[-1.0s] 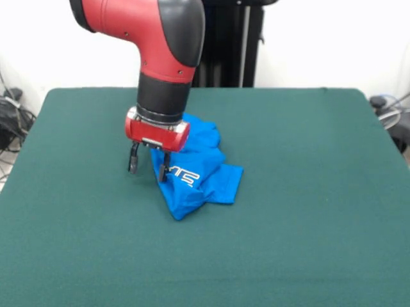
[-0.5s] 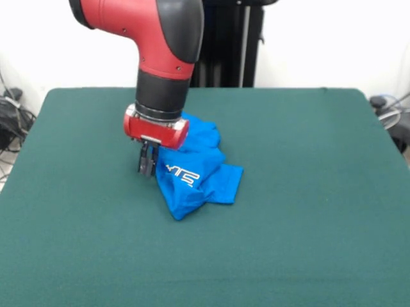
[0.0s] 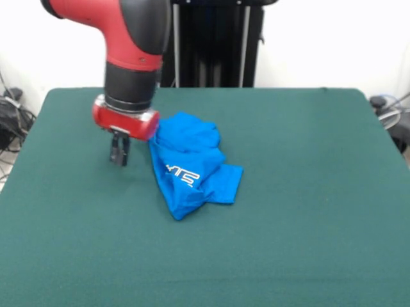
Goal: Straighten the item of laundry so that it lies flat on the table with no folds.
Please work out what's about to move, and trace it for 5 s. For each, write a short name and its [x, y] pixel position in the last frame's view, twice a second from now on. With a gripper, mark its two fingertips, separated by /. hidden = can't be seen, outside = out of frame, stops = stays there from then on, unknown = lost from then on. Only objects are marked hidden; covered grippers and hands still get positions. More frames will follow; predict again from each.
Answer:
blue T-shirt with white lettering: [190, 164] [190, 164] [190, 164] [191, 164] [193, 164] [195, 168] [197, 173] [197, 175] [194, 176] [117, 190] [69, 193]
gripper: [121, 164]/[121, 164] [96, 155]/[96, 155] [122, 162]/[122, 162] [157, 171]/[157, 171] [167, 176]/[167, 176] [183, 188]/[183, 188] [188, 194]/[188, 194] [187, 196]/[187, 196] [180, 199]/[180, 199] [73, 201]/[73, 201] [21, 202]/[21, 202]

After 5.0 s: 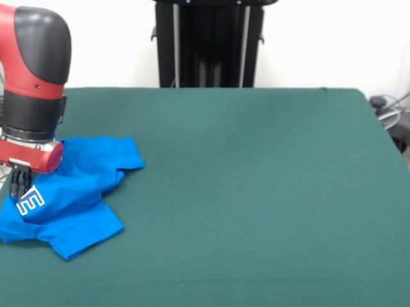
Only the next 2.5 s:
blue T-shirt with white lettering: [69, 193] [69, 193] [70, 193] [104, 194] [124, 193] [120, 185]
gripper: [21, 202]/[21, 202] [20, 203]/[20, 203] [25, 204]/[25, 204] [75, 209]/[75, 209] [138, 201]/[138, 201] [105, 192]/[105, 192]

